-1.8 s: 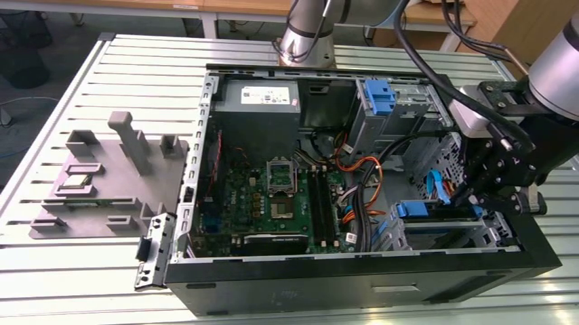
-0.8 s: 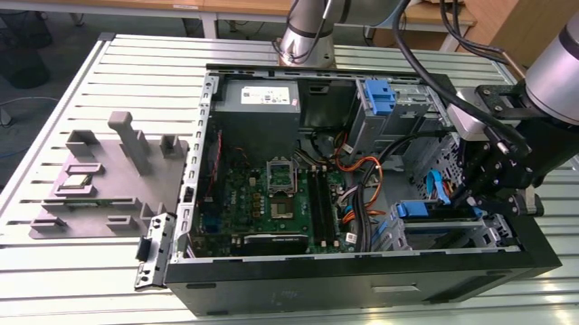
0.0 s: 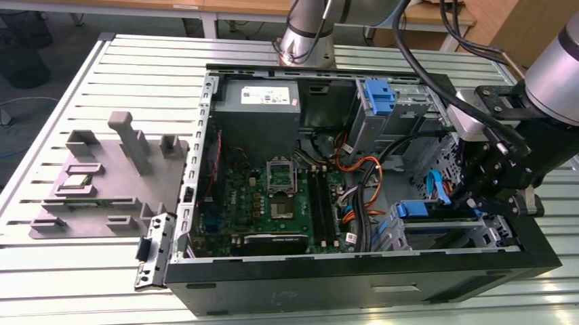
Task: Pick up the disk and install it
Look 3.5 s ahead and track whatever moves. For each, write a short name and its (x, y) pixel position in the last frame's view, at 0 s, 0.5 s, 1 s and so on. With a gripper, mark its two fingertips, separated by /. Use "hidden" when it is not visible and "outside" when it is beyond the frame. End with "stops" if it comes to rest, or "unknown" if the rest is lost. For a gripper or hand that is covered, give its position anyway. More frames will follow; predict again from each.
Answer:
gripper: (449, 203)/(453, 209) (450, 202)/(456, 208) (454, 194)/(460, 202) (456, 188)/(463, 197) stops

